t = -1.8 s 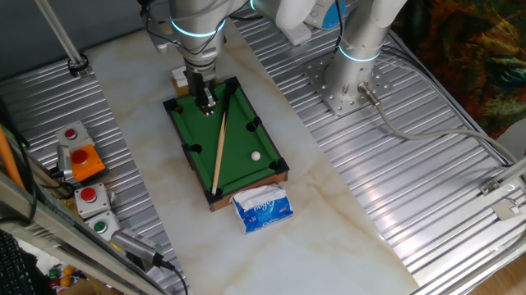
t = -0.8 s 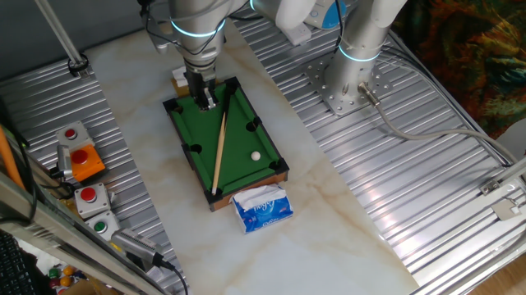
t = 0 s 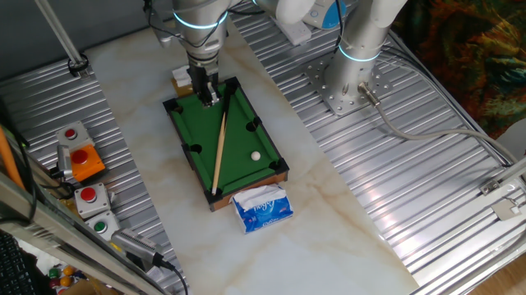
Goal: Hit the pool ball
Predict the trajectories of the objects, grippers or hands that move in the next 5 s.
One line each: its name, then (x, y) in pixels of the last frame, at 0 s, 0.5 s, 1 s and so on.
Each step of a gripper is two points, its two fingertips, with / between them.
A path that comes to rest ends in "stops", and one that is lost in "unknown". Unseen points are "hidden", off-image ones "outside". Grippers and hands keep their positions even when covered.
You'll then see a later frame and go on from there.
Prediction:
gripper: (205, 106)/(205, 106) (203, 106)/(203, 106) (193, 102)/(193, 102) (189, 105)/(189, 105) (201, 126)/(201, 126) (208, 134)/(208, 134) (208, 130)/(208, 130) (211, 132)/(206, 130) (213, 133)/(207, 131) (220, 128)/(208, 126) (225, 124)/(212, 122)

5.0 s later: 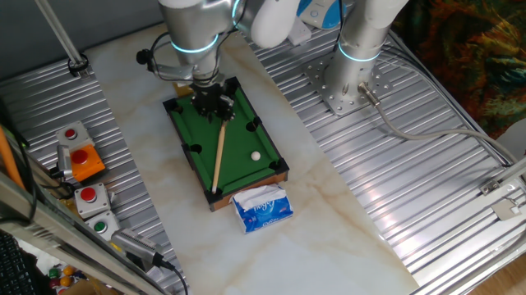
wooden pool cue: (221, 137) (221, 136) (222, 136) (222, 136) (223, 136) (223, 131) (221, 119) (215, 102) (206, 93) (203, 92) (204, 100)
gripper: (225, 124)/(212, 122) (230, 119)/(217, 117) (232, 116)/(219, 115) (229, 115)/(222, 115) (228, 114)/(223, 114) (227, 109)/(222, 109) (223, 98)/(217, 98) (209, 78)/(204, 79) (194, 71)/(189, 73) (184, 75)/(180, 78) (182, 84)/(179, 87)

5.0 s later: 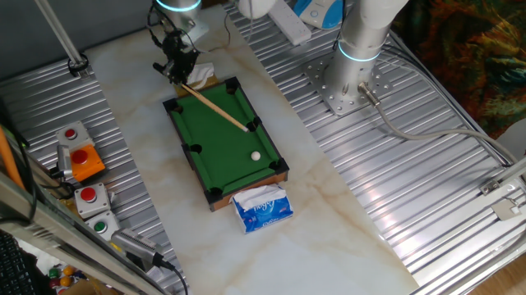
wooden pool cue: (204, 100) (198, 102) (196, 103) (198, 108) (204, 119) (210, 117) (210, 114) (215, 116) (220, 120) stops
white pool ball: (256, 156) (256, 156) (256, 156) (256, 156) (256, 156) (260, 154) (261, 154) (263, 157) (267, 162) stops
gripper: (182, 84)/(179, 87) (179, 85)/(175, 88) (178, 86)/(174, 89) (180, 90)/(176, 93) (186, 100)/(182, 103) (191, 98)/(188, 100) (188, 94)/(185, 97) (196, 98)/(192, 101) (203, 102)/(199, 105) stops

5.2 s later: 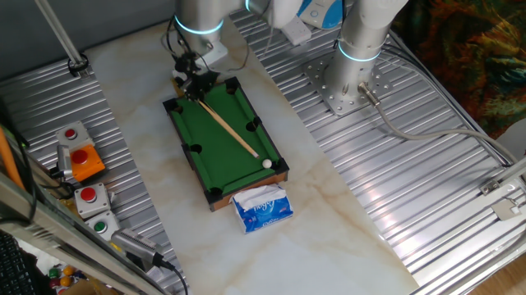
gripper: (201, 100)/(197, 102) (199, 97)/(195, 100) (202, 101)/(199, 104) (203, 101)/(200, 104) (205, 95)/(201, 99) (204, 83)/(189, 101) (184, 94)/(159, 119) (185, 97)/(152, 116) (187, 105)/(149, 109) (181, 114)/(154, 105) (178, 117)/(159, 101)

